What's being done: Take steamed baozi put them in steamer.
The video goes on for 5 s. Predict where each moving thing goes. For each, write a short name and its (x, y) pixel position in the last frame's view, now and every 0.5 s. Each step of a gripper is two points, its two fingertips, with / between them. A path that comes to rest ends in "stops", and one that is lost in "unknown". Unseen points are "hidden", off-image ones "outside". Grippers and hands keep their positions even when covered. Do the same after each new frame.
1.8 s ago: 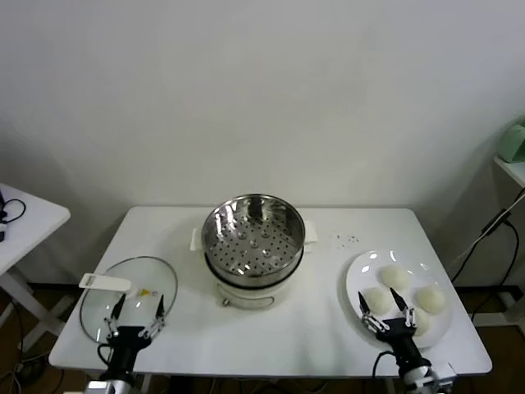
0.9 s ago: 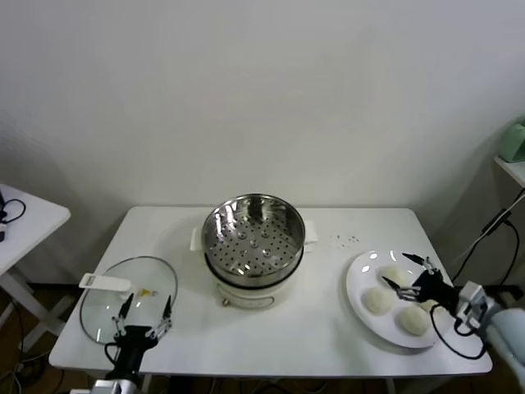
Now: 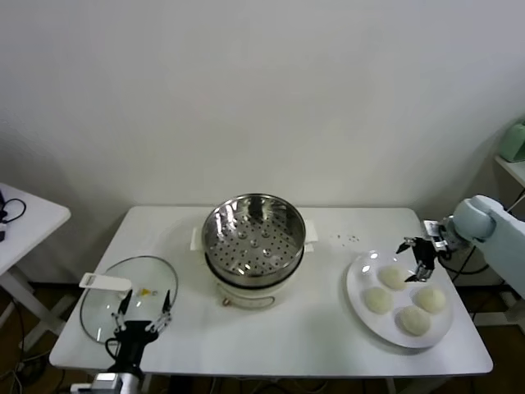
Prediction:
white baozi: (395, 277) (395, 277) (395, 277) (392, 272) (379, 247) (365, 221) (343, 198) (288, 195) (259, 213) (256, 220) (258, 221)
robot's right gripper: (396, 255)/(405, 283) (394, 260)/(404, 287) (388, 265)/(399, 291) (391, 266)/(400, 290) (390, 264)/(398, 286) (374, 228)/(384, 249) (324, 180)/(343, 199) (264, 193)/(287, 204) (245, 213)/(268, 218) (246, 218)/(269, 222) (243, 221)/(271, 225)

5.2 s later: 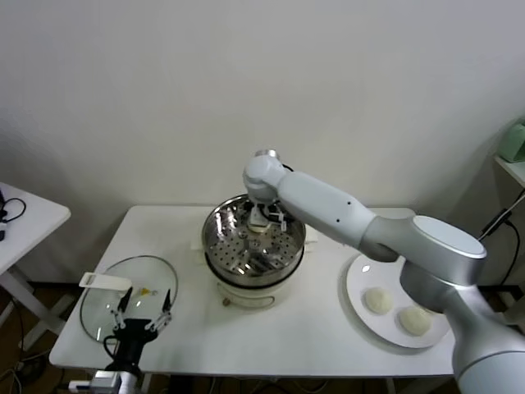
white baozi: (378, 300) (378, 300) (378, 300) (378, 300) (378, 300) (378, 300) (377, 300) (376, 299) (356, 254) (335, 209) (284, 201)
robot's left gripper: (130, 290)/(166, 291) (127, 286)/(163, 287) (128, 286)/(165, 287) (132, 289)/(169, 289) (133, 291)/(169, 291) (133, 292)/(169, 292) (134, 292)/(170, 292) (134, 292)/(170, 292) (135, 291)/(171, 291) (140, 286)/(176, 287) (143, 280)/(179, 283)
robot's right gripper: (245, 218)/(273, 223) (262, 196)/(291, 206) (331, 196)/(350, 223) (375, 252)/(385, 283) (385, 284)/(393, 315) (375, 286)/(383, 316) (371, 288)/(378, 316) (371, 288)/(377, 311) (364, 247)/(366, 269) (332, 196)/(333, 217) (269, 193)/(271, 214)

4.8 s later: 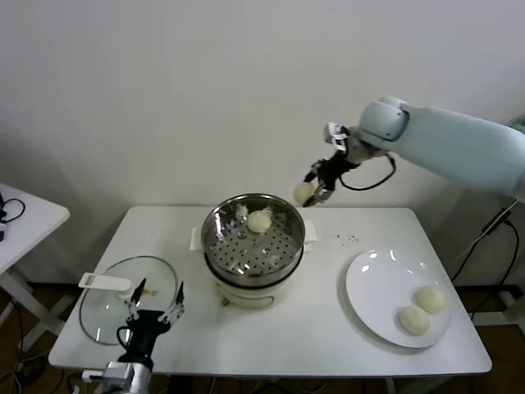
white baozi: (305, 194) (251, 212) (235, 230) (234, 238) stops
robot's left gripper: (143, 282)/(179, 284) (140, 280)/(177, 282) (141, 282)/(177, 284) (140, 285)/(176, 287) (140, 286)/(176, 289) (140, 285)/(177, 287) (142, 284)/(178, 285) (140, 283)/(176, 285) (145, 289)/(181, 290) (144, 293)/(180, 294) (142, 295)/(178, 296)
robot's right gripper: (295, 187)/(296, 209) (245, 207)/(246, 228) (231, 225)/(233, 246) (230, 231)/(232, 252) (229, 232)/(231, 254) (231, 226)/(234, 253) (274, 208)/(283, 236) (354, 230)/(367, 260) (398, 276)/(410, 308) (415, 299)/(427, 332) (409, 304)/(420, 336)

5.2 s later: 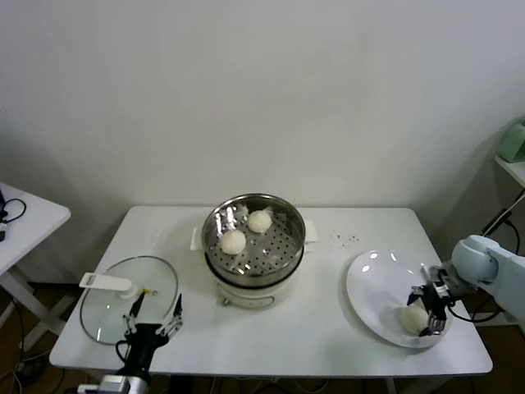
white baozi: (414, 320) (410, 312) (406, 303) (372, 242) (322, 202) (271, 216) (256, 248) (257, 260) stops
robot's right gripper: (407, 306)/(418, 338) (407, 308)/(418, 337) (401, 299)/(411, 327) (361, 231)/(380, 255) (308, 194)/(335, 205) (252, 219)/(282, 221) (239, 254)/(269, 252) (242, 266)/(271, 263) (241, 268)/(273, 264) (240, 261)/(273, 257) (259, 229)/(293, 235)

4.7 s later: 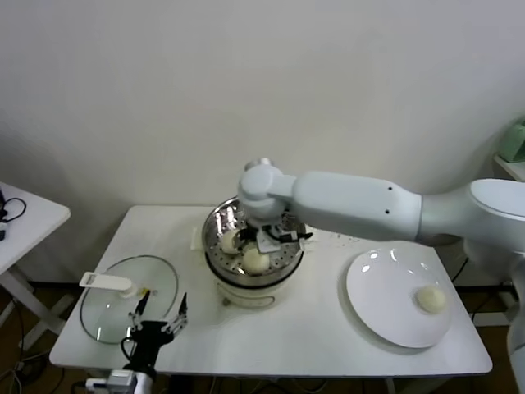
white baozi: (431, 300) (431, 300) (431, 300) (431, 300) (431, 300) (430, 299) (427, 294) (399, 250) (345, 204) (294, 205) (277, 225)
robot's left gripper: (147, 294)/(183, 295) (152, 286)/(188, 288) (158, 282)/(193, 285) (159, 285)/(195, 288) (157, 288)/(192, 291) (157, 289)/(192, 292) (157, 290)/(192, 292) (159, 288)/(194, 291) (164, 287)/(200, 290) (165, 285)/(200, 288) (159, 287)/(195, 289)
robot's right gripper: (241, 253)/(274, 250) (286, 217)/(316, 234) (376, 227)/(393, 256) (430, 270)/(442, 302) (433, 282)/(444, 312) (426, 286)/(437, 315) (425, 288)/(433, 311) (400, 251)/(404, 272) (349, 195)/(351, 216) (294, 195)/(296, 216) (277, 218)/(280, 238)

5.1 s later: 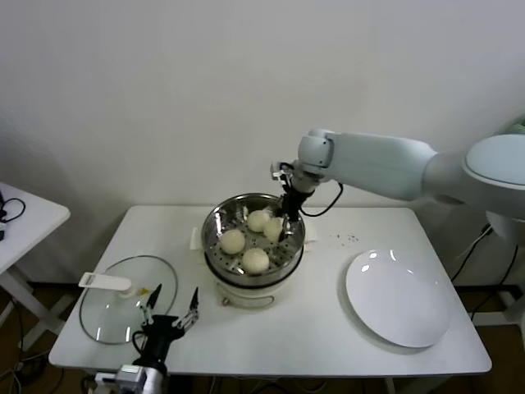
white baozi: (275, 229) (279, 236) (280, 241) stops
robot's left gripper: (159, 287)/(194, 289) (158, 289)/(193, 291) (160, 289)/(195, 291) (162, 288)/(196, 291) (164, 285)/(199, 288) (162, 280)/(198, 283) (165, 279)/(201, 283) (160, 281)/(196, 283) (152, 284)/(188, 286) (146, 284)/(183, 286) (140, 285)/(177, 286)
robot's right gripper: (276, 222)/(279, 242) (280, 230)/(284, 250) (280, 233)/(284, 255) (279, 226)/(282, 251) (279, 209)/(281, 235) (299, 197)/(296, 224) (331, 188)/(318, 214) (361, 201)/(336, 219) (392, 256)/(361, 263) (400, 280)/(368, 284) (399, 285)/(366, 289)

